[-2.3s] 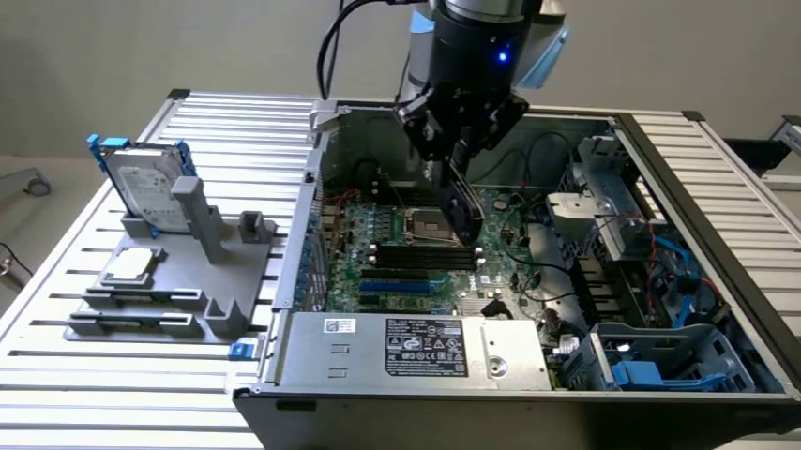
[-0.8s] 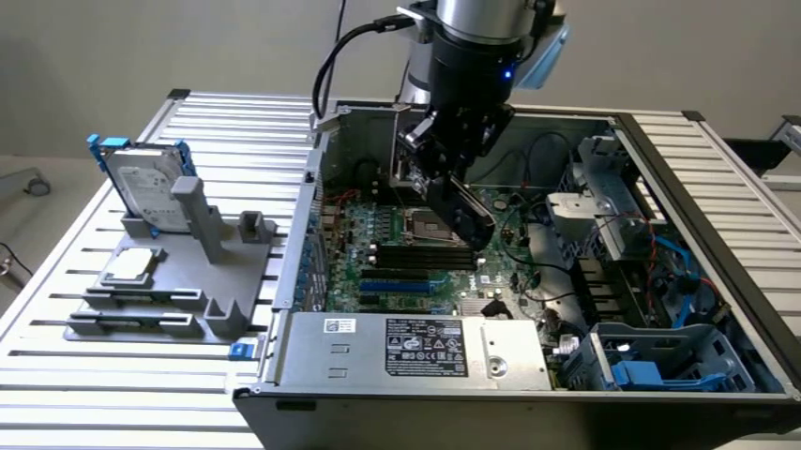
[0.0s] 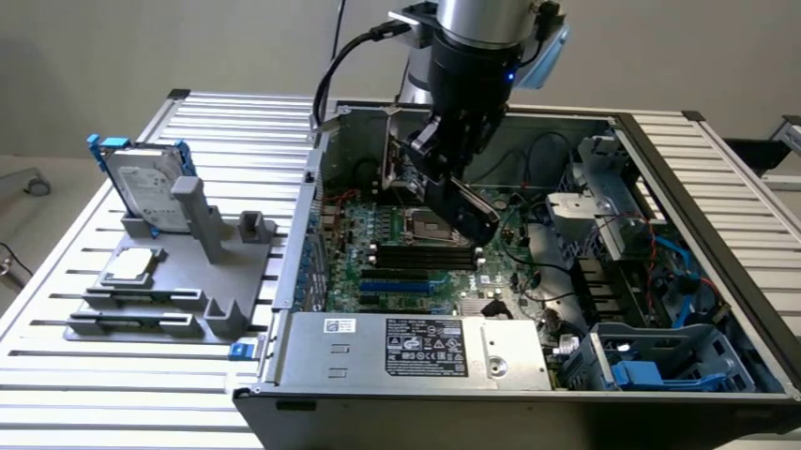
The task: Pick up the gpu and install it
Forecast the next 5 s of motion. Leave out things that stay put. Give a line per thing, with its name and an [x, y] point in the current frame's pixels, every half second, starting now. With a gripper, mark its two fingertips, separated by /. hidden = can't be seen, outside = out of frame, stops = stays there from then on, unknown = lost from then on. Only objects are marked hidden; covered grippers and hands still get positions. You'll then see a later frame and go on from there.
graphics card: [442, 198] [441, 198] [440, 198] [439, 199] [438, 200] [438, 200] [439, 201] [439, 202] [439, 205] [439, 211] [438, 216]
gripper: [447, 187]/[438, 194] [446, 187]/[438, 194] [445, 187]/[438, 195] [444, 188]/[438, 196] [443, 188]/[439, 197] [442, 189]/[439, 198] [441, 191]/[439, 200] [442, 193]/[441, 203] [442, 197]/[442, 208] [442, 204]/[443, 214] [442, 210]/[443, 221]

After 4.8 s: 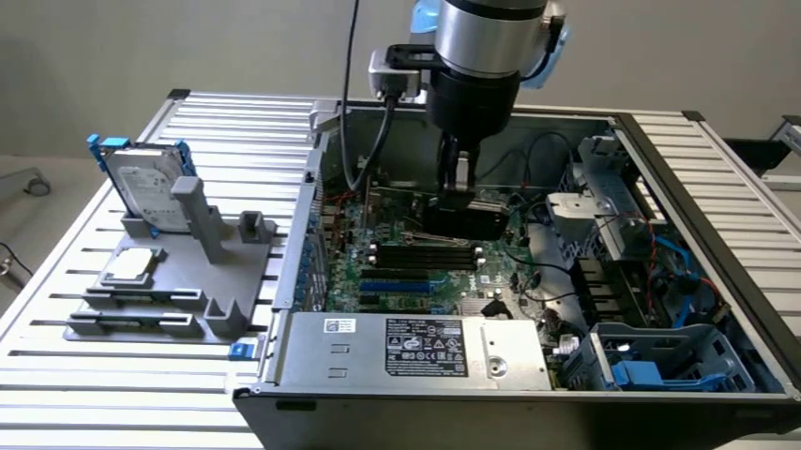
graphics card: [439, 214] [437, 220] [433, 227] [427, 234] [421, 241] [415, 247] [406, 251] [402, 252] stops
gripper: [442, 208]/[443, 218] [442, 214]/[442, 225] [435, 220]/[435, 231] [431, 227]/[432, 238] [426, 234]/[427, 246] [420, 241]/[420, 253] [408, 246]/[409, 257] stops

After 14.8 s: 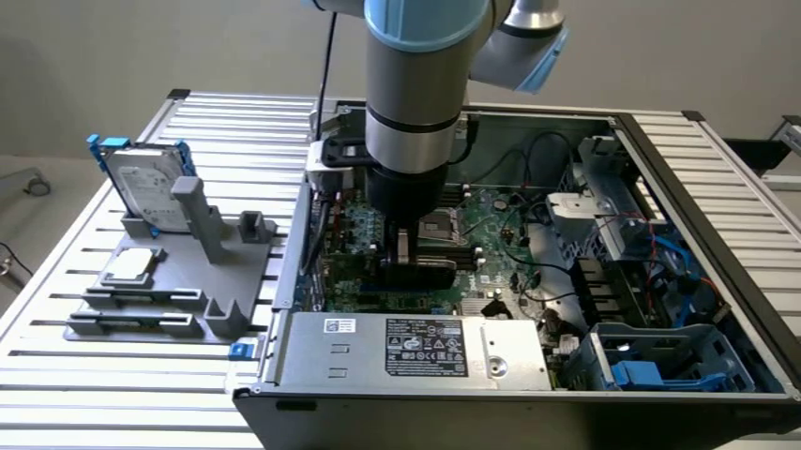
gripper: [395, 252]/[396, 281] [395, 241]/[397, 274] [396, 235]/[397, 264] [396, 236]/[397, 251] [397, 242]/[397, 243] [397, 243]/[397, 244] [397, 247]/[397, 247] stops

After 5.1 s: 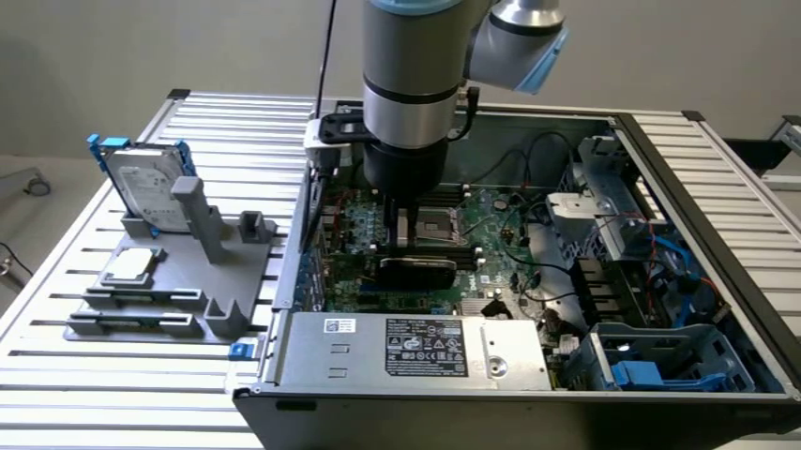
gripper: [396, 252]/[396, 253] [396, 253]/[396, 253] [395, 254]/[395, 254] [396, 253]/[396, 253] [396, 249]/[396, 249] [392, 247]/[392, 247] [385, 246]/[385, 246] [379, 244]/[379, 244] [371, 243]/[371, 244] [363, 242]/[363, 243] [357, 242]/[357, 242]

